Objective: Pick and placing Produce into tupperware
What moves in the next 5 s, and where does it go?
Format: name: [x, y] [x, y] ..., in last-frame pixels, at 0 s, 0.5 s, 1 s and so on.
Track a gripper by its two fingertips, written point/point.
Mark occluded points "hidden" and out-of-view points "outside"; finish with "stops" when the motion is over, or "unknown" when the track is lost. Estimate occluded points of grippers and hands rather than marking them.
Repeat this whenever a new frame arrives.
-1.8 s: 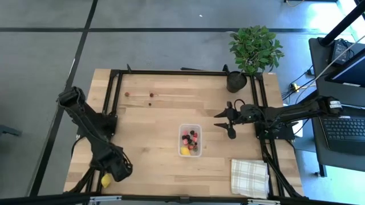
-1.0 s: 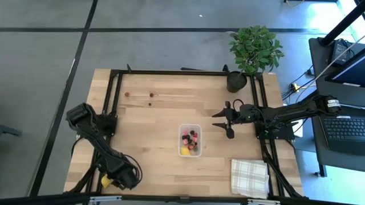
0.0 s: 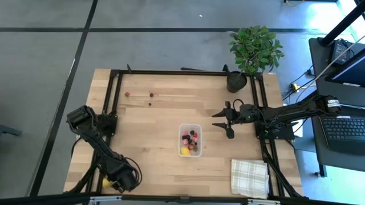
yellow lemon: [107, 182] [107, 182] [113, 182] [131, 172] [155, 154] [177, 135] [186, 129] [188, 134] [190, 139] stops
robot's left gripper: [103, 178]/[110, 186] [104, 179]/[110, 186] [108, 180]/[113, 186] [132, 170]/[135, 176] [158, 154]/[158, 158] [182, 128]/[180, 135] [190, 127]/[189, 134] [193, 135]/[192, 142] [194, 134]/[192, 143] [193, 133]/[192, 141] [173, 97]/[175, 105]

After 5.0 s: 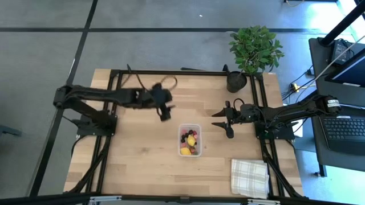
robot's left gripper: [173, 97]/[175, 105] [153, 80]/[157, 86] [151, 86]/[156, 92] [150, 91]/[154, 97] [150, 93]/[153, 98] [151, 95]/[153, 97] [152, 96]/[153, 97] [157, 102]/[158, 103] [177, 115]/[176, 117] [187, 132]/[186, 134] [191, 136]/[190, 138]

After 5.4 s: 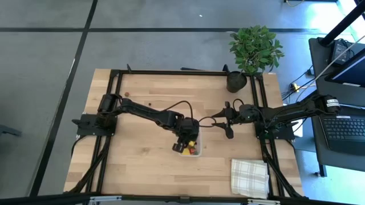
robot's left gripper: [191, 139]/[190, 141] [191, 139]/[190, 141] [191, 139]/[190, 141] [191, 137]/[189, 143] [178, 121]/[176, 127] [163, 105]/[163, 111] [162, 99]/[162, 105] [161, 103]/[162, 108] [154, 100]/[156, 105] [149, 100]/[152, 105] [148, 99]/[151, 103]

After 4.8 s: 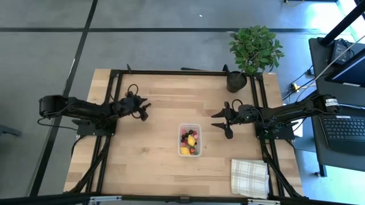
robot's left gripper: [148, 99]/[151, 104] [150, 101]/[152, 105] [151, 100]/[153, 105] [149, 99]/[152, 103] [151, 99]/[153, 103] [151, 102]/[153, 106] [150, 103]/[153, 106] [151, 104]/[152, 106] [152, 104]/[152, 105] [158, 104]/[158, 105] [174, 108]/[174, 109]

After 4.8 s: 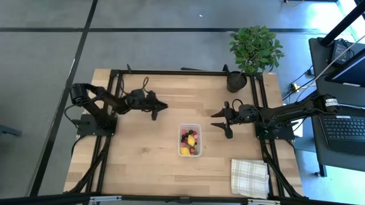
robot's left gripper: [168, 105]/[168, 106] [185, 119]/[185, 120] [193, 132]/[193, 134] [193, 136]/[193, 138] [190, 136]/[190, 138] [190, 136]/[190, 138] [190, 136]/[190, 138] [190, 135]/[190, 139] [181, 121]/[181, 126] [153, 96]/[157, 103] [135, 87]/[143, 93]

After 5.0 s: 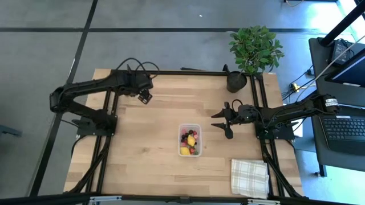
robot's left gripper: [135, 87]/[143, 93] [125, 87]/[133, 92] [125, 92]/[133, 95] [124, 92]/[133, 94] [124, 93]/[133, 95] [124, 93]/[133, 96] [127, 95]/[133, 97] [126, 97]/[132, 99] [127, 97]/[131, 98] [128, 97]/[132, 98] [148, 95]/[150, 96]

